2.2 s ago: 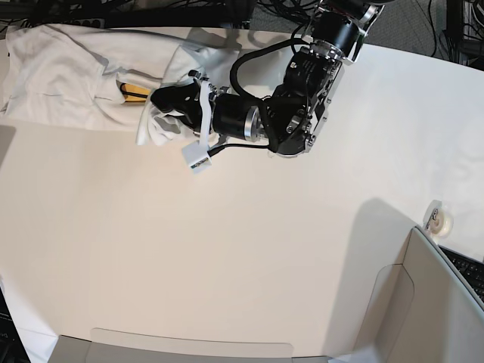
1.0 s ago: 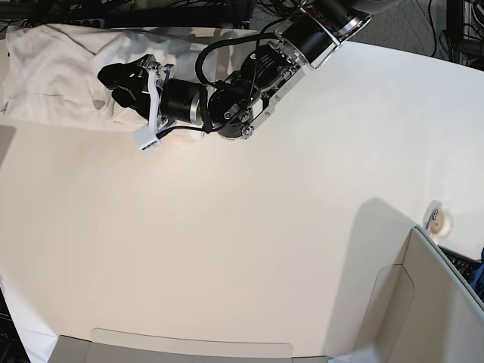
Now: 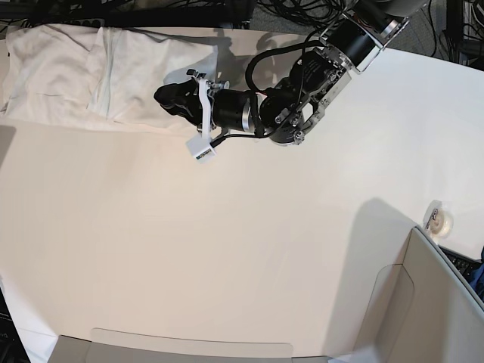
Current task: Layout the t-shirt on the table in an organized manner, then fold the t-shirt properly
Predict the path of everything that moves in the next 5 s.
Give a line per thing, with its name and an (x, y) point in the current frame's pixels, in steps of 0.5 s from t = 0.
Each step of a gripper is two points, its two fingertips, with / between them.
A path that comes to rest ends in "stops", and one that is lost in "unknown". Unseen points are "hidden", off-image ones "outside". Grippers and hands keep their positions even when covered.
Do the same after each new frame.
white t-shirt: (108, 79) (108, 79) (108, 79) (110, 79) (110, 79) (110, 79) (110, 79) (131, 88) (162, 95) (184, 97) (187, 97)
left gripper: outside outside (8, 82)/(2, 85) (24, 77)/(18, 79) (37, 88)/(30, 90) (39, 83)/(32, 86) (36, 76)/(30, 79) (73, 97)/(68, 100) (129, 117)/(123, 121) (182, 115)/(173, 122) (205, 104)/(192, 114)
right gripper: (160, 103)/(169, 113) (166, 104)/(176, 114) (167, 105)/(178, 115) (169, 112)/(180, 121) (169, 111)/(180, 120) (174, 106)/(184, 115) (194, 100)/(205, 108) (239, 103)/(250, 110) (247, 106)/(258, 113) (242, 107)/(252, 113) (242, 107)/(252, 113)

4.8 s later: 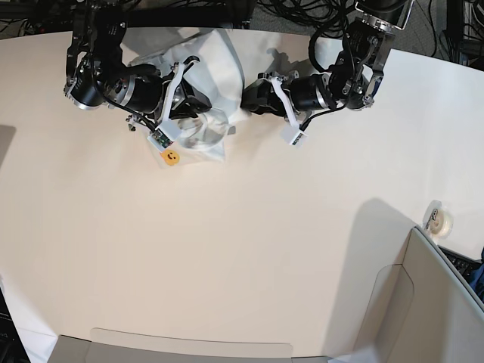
white t-shirt: (189, 98) (185, 96) (186, 96) (187, 97) (186, 97) (187, 96) (188, 95) (194, 92) (206, 104) (199, 115) (201, 117)
left gripper: (210, 107)/(198, 116) (202, 99)/(187, 111) (236, 88)/(212, 113) (192, 139)/(163, 160) (154, 159)/(141, 168) (161, 165)/(153, 171) (178, 163)/(171, 169) (184, 142)/(176, 148) (154, 107)/(149, 113) (160, 101)/(155, 107) (164, 128)/(159, 134)
right gripper: (242, 107)/(252, 113) (241, 107)/(251, 113) (253, 110)/(263, 116) (299, 125)/(310, 130) (221, 97)/(231, 104) (201, 78)/(209, 86) (199, 54)/(203, 63) (220, 67)/(224, 76) (243, 118)/(247, 123) (221, 144)/(226, 149) (225, 175)/(235, 181)

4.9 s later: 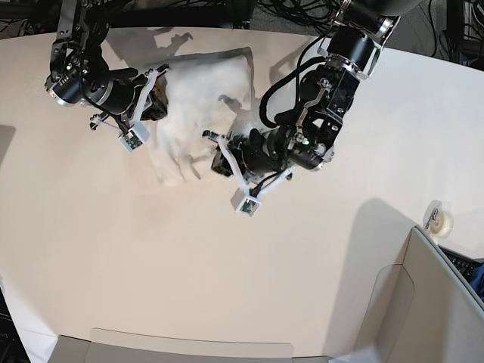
white t-shirt: (200, 117) (201, 117) (183, 117) (91, 114) (66, 116) (41, 117) (21, 118) stops
left gripper: (166, 112)/(162, 118) (167, 166)/(159, 170) (190, 123)/(182, 126) (103, 115)/(96, 118) outside outside outside (91, 98)/(83, 103) (126, 60)/(118, 65) (147, 14)/(139, 19) outside
right gripper: (213, 168)/(222, 175) (274, 188)/(288, 192) (319, 151)/(332, 154) (317, 144)/(330, 146) (311, 142)/(324, 145) (304, 140)/(317, 143) (301, 136)/(314, 139) (310, 119)/(321, 122) (357, 84)/(367, 88) (399, 50)/(408, 54) outside

